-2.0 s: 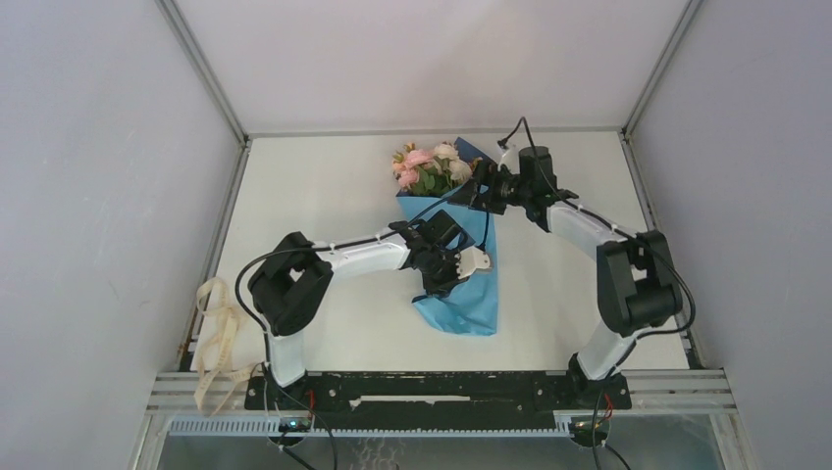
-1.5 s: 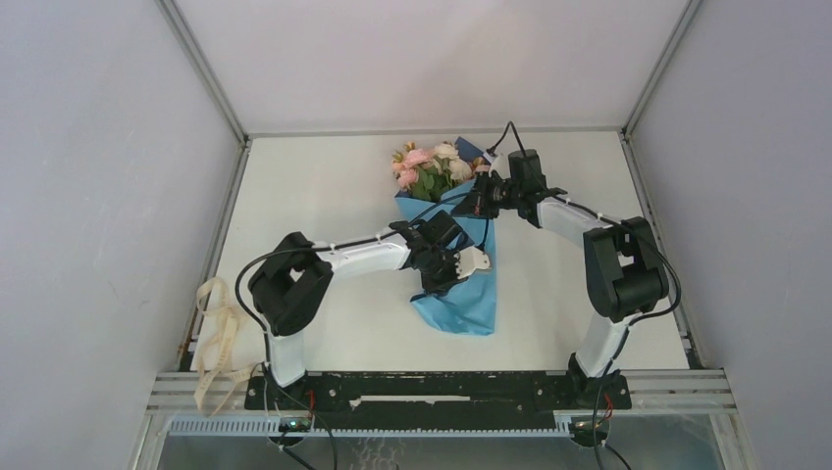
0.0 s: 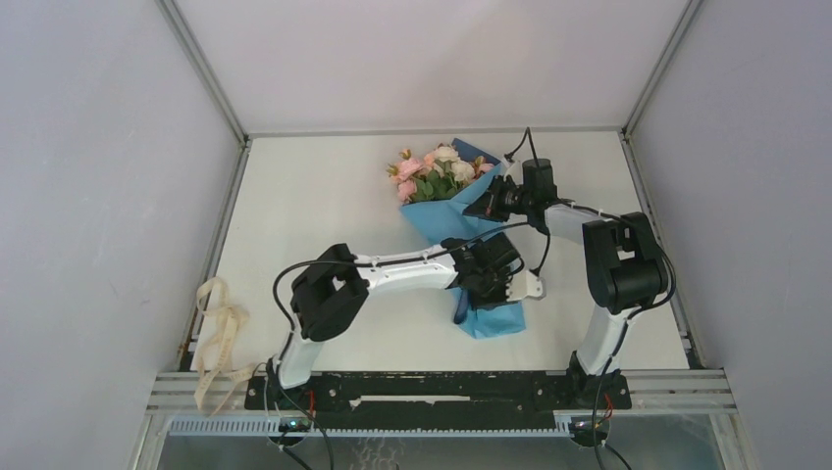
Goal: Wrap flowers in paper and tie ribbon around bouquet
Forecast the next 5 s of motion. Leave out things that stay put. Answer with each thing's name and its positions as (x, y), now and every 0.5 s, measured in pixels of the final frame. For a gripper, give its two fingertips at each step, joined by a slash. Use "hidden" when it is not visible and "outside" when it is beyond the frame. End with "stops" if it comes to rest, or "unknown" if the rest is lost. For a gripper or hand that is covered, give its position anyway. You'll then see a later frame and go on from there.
flower bouquet in blue paper: (463, 231) (468, 233) (474, 235) (479, 236) (482, 236) (488, 240) (489, 243) (489, 244) (485, 242) (478, 238) (473, 237)
robot's left gripper: (491, 305)/(491, 309) (477, 312)/(477, 314) (463, 315)/(463, 317) (452, 317)/(452, 321) (458, 270)/(458, 271) (473, 304)/(473, 305) (481, 318)/(480, 323) (481, 318)/(480, 323) (475, 317)/(474, 323) (480, 325)/(479, 332) (455, 272)/(455, 272)
robot's right gripper: (466, 210)/(466, 210) (483, 198)/(483, 198) (511, 214)/(511, 214) (516, 228)/(516, 228) (518, 231)/(518, 231) (518, 233)/(518, 233) (517, 230)/(529, 238) (517, 246)/(540, 261) (510, 257)/(510, 257) (505, 243)/(505, 243) (506, 235)/(506, 235)

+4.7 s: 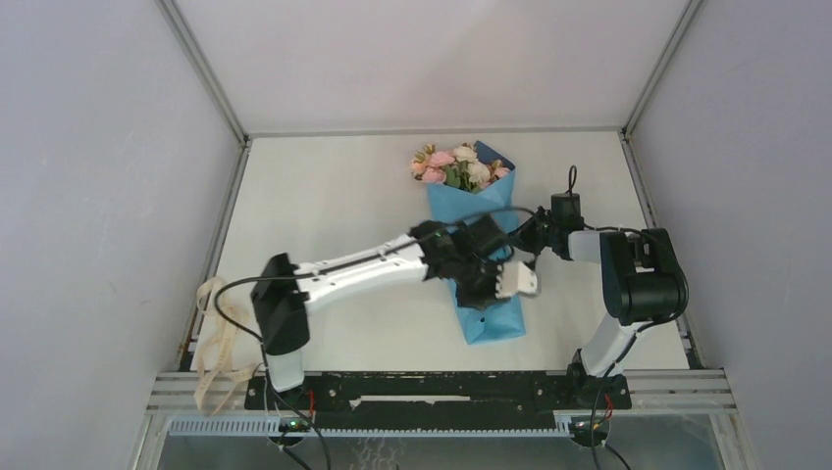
flower bouquet in blue paper: (474, 236) (472, 237) (469, 238) (465, 239) (458, 239) (450, 243) (446, 247) stops
robot's left gripper: (484, 301)/(483, 308) (471, 329)/(471, 329) (494, 333)/(494, 334) (436, 273)/(438, 281) (404, 302)/(407, 318) (419, 330)/(419, 330) (435, 330)/(431, 346) (419, 333)/(419, 334) (432, 346)/(431, 350) (432, 346)/(431, 349) (394, 243)/(398, 253)
robot's right gripper: (505, 237)/(505, 237) (505, 234)/(505, 234) (508, 235)/(508, 235) (486, 243)/(486, 243) (479, 249)/(479, 249) (478, 253)/(478, 253) (478, 254)/(478, 254) (478, 256)/(478, 256) (471, 251)/(482, 263) (454, 258)/(467, 268) (459, 267)/(459, 267)

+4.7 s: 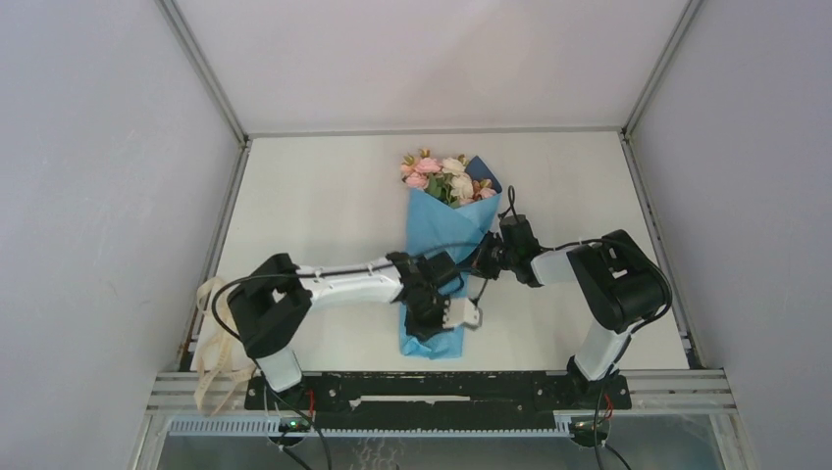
flower bouquet in blue paper: (443, 245) (443, 245) (443, 245) (443, 245) (444, 245) (446, 245) (447, 245) (447, 245) (449, 245) (454, 245) (463, 245)
cream ribbon: (221, 343) (221, 343) (221, 343) (221, 343) (221, 343) (221, 343) (221, 343) (221, 343) (221, 341) (253, 316) (328, 276)
robot's left gripper: (426, 335)/(426, 338) (288, 239)/(303, 248) (200, 313)/(214, 310) (190, 299)/(206, 289) (185, 294)/(201, 283) (204, 299)/(220, 295) (206, 267)/(219, 281) (218, 273)/(220, 292) (221, 285)/(221, 285) (302, 230)/(302, 230) (387, 177)/(387, 177)
robot's right gripper: (457, 267)/(457, 267) (460, 267)/(460, 267) (461, 268)/(461, 268) (462, 268)/(462, 268) (462, 268)/(462, 268) (463, 267)/(463, 267) (465, 267)/(465, 267) (466, 267)/(466, 267) (466, 267)/(466, 267) (474, 264)/(474, 264) (487, 256)/(487, 256)

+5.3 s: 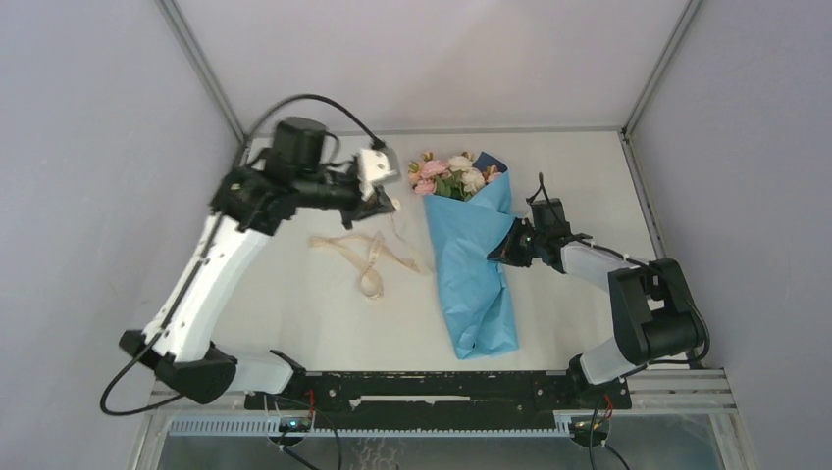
flower bouquet in blue paper: (468, 244) (471, 227) (469, 223) (467, 219) (464, 222) (461, 226) (458, 231) (451, 236) (441, 244) (441, 254) (441, 254)
cream ribbon: (372, 254) (382, 276) (400, 281) (418, 285) (427, 289) (433, 293) (439, 297) (439, 293) (439, 288) (431, 292) (420, 292)
robot's left gripper: (396, 209)/(396, 209) (428, 363)/(428, 363) (506, 349)/(506, 349) (532, 299)/(514, 338) (430, 188)/(445, 231) (354, 249)/(374, 264) (367, 265)/(376, 273) (370, 262)/(370, 262) (369, 231)/(369, 231) (317, 264)/(329, 268) (307, 265)/(324, 275)
robot's right gripper: (490, 256)/(490, 256) (489, 229)/(489, 229) (483, 216)/(483, 216) (479, 215)/(479, 215) (476, 218)/(476, 218) (471, 228)/(471, 228) (471, 235)/(471, 235) (470, 235)/(470, 235) (451, 249)/(451, 249) (453, 270)/(453, 270) (452, 270)/(452, 270)

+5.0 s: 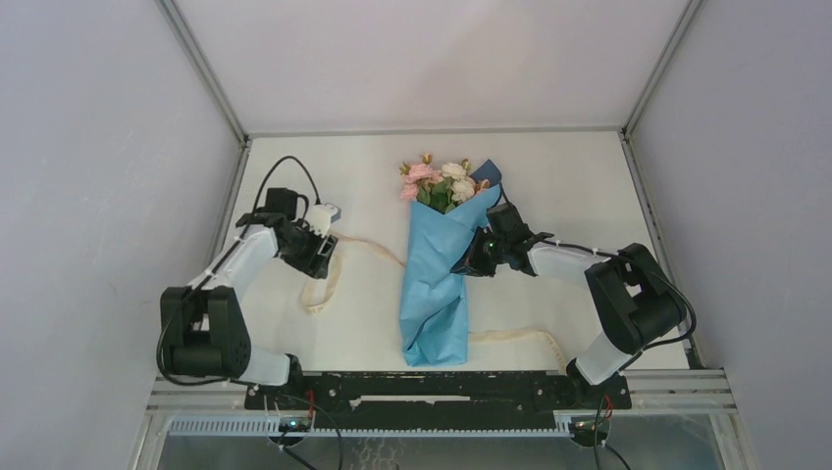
cream ribbon: (420, 292) (420, 292) (425, 283) (444, 288) (446, 287) (447, 286) (450, 279) (455, 267) stops
robot's left gripper: (306, 265)/(324, 276) (319, 264)/(321, 265) (338, 228)/(338, 228) (443, 271)/(443, 271) (449, 282)/(449, 282) (449, 282)/(449, 282) (450, 282)/(450, 282) (450, 280)/(450, 280) (449, 277)/(449, 277) (442, 280)/(442, 280) (465, 251)/(465, 251)
robot's right gripper: (452, 270)/(452, 270) (452, 271)/(452, 271) (452, 271)/(452, 271) (450, 271)/(452, 272) (466, 255)/(482, 263) (520, 296)/(541, 313) (532, 328)/(543, 338) (608, 240)/(608, 240) (519, 162)/(519, 162) (450, 216)/(450, 216) (438, 231)/(438, 231)

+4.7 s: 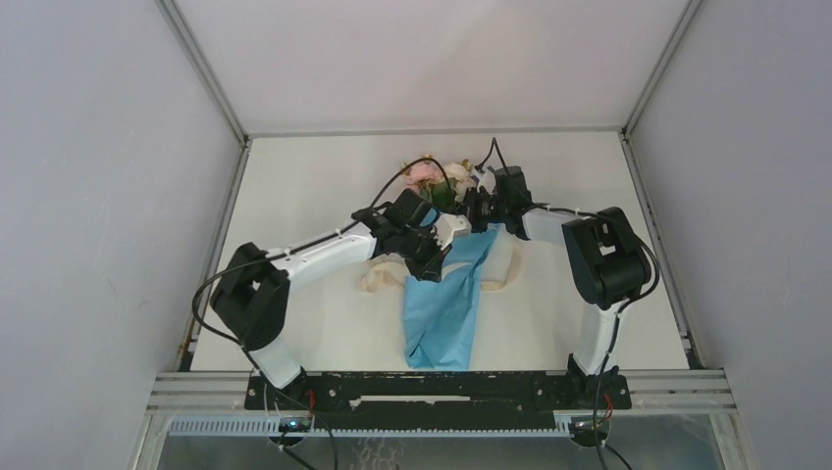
robot's left gripper: (440, 280)/(440, 280) (499, 205)/(499, 205) (476, 209)/(476, 209) (445, 195)/(445, 195) (449, 206)/(449, 206) (457, 219)/(457, 219) (453, 221)/(459, 222) (456, 227)/(455, 255) (449, 242)/(445, 260) (449, 238)/(449, 238) (451, 218)/(451, 218)
robot's right gripper: (443, 226)/(443, 226) (437, 237)/(437, 237) (442, 244)/(446, 246) (443, 238)/(448, 241) (451, 231)/(464, 235) (457, 234)/(471, 237) (460, 241)/(460, 241) (465, 235)/(465, 235) (466, 233)/(466, 233) (457, 238)/(457, 238) (455, 264)/(461, 267)

